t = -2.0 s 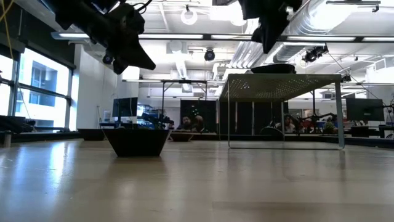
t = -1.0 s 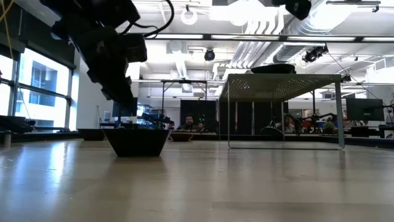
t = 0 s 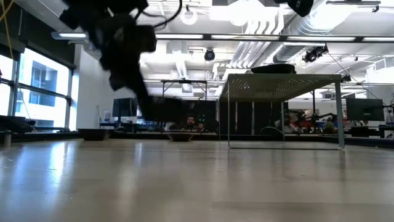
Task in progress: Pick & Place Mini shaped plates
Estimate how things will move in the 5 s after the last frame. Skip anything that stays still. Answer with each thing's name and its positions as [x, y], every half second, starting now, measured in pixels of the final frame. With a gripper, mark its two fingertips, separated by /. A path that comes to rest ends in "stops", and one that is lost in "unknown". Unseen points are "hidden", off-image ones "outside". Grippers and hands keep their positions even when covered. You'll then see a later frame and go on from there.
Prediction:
black square mini bowl: [165, 110] [193, 42] [195, 37] [195, 38] [195, 38] [195, 39] [217, 35] [243, 53] hidden hidden hidden
robot's left gripper: [146, 97]/[146, 97] [176, 38]/[176, 38] [178, 32]/[178, 32] [178, 32]/[178, 32] [178, 32]/[178, 32] [178, 33]/[178, 33] [170, 22]/[174, 15] outside [171, 13]/[171, 13] [164, 35]/[164, 35] [150, 82]/[150, 82]
robot's right gripper: [275, 1]/[275, 2] [253, 6]/[253, 8] [210, 9]/[213, 14] [205, 29]/[207, 30] [205, 25]/[208, 27] [209, 34]/[211, 35] [217, 29]/[217, 29] [260, 53]/[260, 53] [270, 70]/[270, 70] [268, 64]/[270, 67] [260, 36]/[260, 36]

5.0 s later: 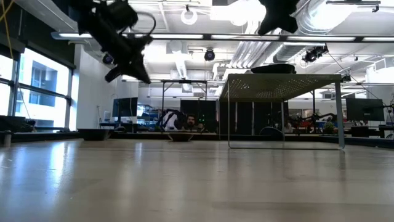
brown shallow oval dish: [180, 137] [180, 137] [181, 135] [181, 133] [190, 98] [207, 51] [211, 37] [228, 28] [252, 37] [265, 63] [263, 69]
robot's left gripper: [150, 82]/[150, 82] [141, 111]/[144, 110] [162, 130]/[168, 126] [169, 136]/[170, 136] [180, 100]/[181, 100] [197, 55]/[197, 55] [201, 39]/[201, 39] [200, 34]/[202, 31] [186, 11]/[187, 8] [186, 12]/[186, 12] [177, 19]/[177, 18]
robot's right gripper: [260, 36]/[260, 36] [253, 27]/[253, 27] [251, 25]/[251, 25] [250, 25]/[250, 25] [248, 24]/[249, 25] [225, 23]/[228, 28] [220, 27]/[223, 32] [225, 30]/[226, 30] [263, 32]/[263, 32] [278, 68]/[279, 68] [276, 57]/[280, 62]

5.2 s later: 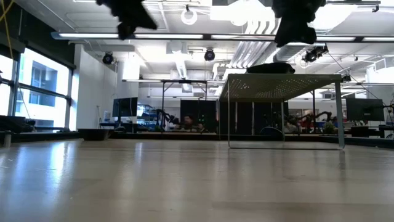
small black straight-sided dish: hidden hidden hidden hidden [26, 90] [156, 41] [184, 33] [196, 30] [203, 30] [211, 29] [233, 40]
robot's left gripper: [159, 27]/[159, 27] [63, 85]/[63, 85] outside outside [12, 102]/[12, 102] [149, 45]/[149, 45] [180, 34]/[181, 34] [184, 29]/[184, 29] [186, 24]/[186, 24] [173, 18]/[177, 10] [167, 15]/[171, 9]
robot's right gripper: [275, 44]/[278, 49] [268, 36]/[268, 37] [266, 35]/[266, 36] [266, 36]/[266, 36] [265, 36]/[265, 36] [237, 13]/[237, 14] [209, 20]/[212, 26] [203, 18]/[206, 23] [202, 21]/[204, 23] [212, 24]/[212, 25] [247, 68]/[247, 68]

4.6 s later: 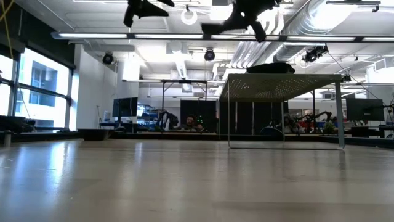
small black straight-sided dish: [212, 29] [238, 42] [264, 56] [290, 69] hidden hidden hidden hidden hidden hidden hidden
black angular mini dish: [95, 134] [95, 134] [95, 134] [95, 134] [95, 134] [95, 134] [97, 134] [123, 112] [177, 60] [181, 55] [185, 49]
robot's left gripper: [169, 16]/[174, 7] [167, 16]/[170, 11] [167, 16]/[169, 13] [167, 22]/[167, 22] [131, 81]/[131, 81] [114, 119]/[119, 118] [108, 132]/[114, 133] [121, 116]/[121, 116] [170, 60]/[170, 60] [178, 45]/[178, 45] [177, 47]/[177, 47]
robot's right gripper: [219, 29]/[219, 29] [250, 74]/[250, 74] [252, 83]/[253, 84] [253, 74]/[257, 78] [261, 45]/[261, 45] [259, 40]/[259, 40] [259, 40]/[259, 40] [258, 39]/[258, 39] [240, 18]/[241, 20] [204, 24]/[209, 31] [197, 39]/[202, 45]

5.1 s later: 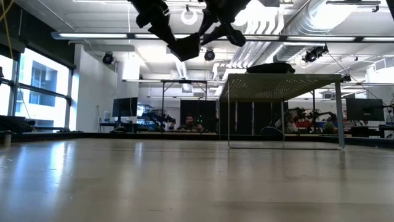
black angular mini dish: [185, 47] [188, 49] [195, 52] [241, 54] [260, 64] hidden hidden hidden hidden hidden hidden
robot's left gripper: [176, 47]/[176, 47] [177, 46]/[176, 46] [177, 33]/[178, 35] [173, 16]/[173, 16] [177, 16]/[177, 16] [178, 13]/[178, 13] [190, 15]/[190, 15] [171, 20]/[171, 20] [155, 38]/[155, 38] [157, 37]/[157, 37] [159, 30]/[159, 30]
robot's right gripper: [198, 39]/[202, 45] [200, 42]/[200, 42] [205, 47]/[205, 47] [251, 43]/[251, 43] [266, 62]/[266, 62] [263, 66]/[264, 66] [263, 63]/[263, 64] [248, 43]/[248, 43] [278, 20]/[278, 20] [294, 30]/[294, 30] [302, 42]/[302, 42]

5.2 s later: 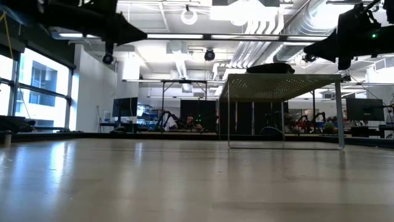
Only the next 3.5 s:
robot's left gripper: [149, 35]/[149, 35] [121, 55]/[121, 55] [110, 76]/[110, 76] stops
robot's right gripper: [303, 50]/[303, 50] [304, 56]/[304, 57] [304, 57]/[304, 57] [304, 64]/[304, 64] stops

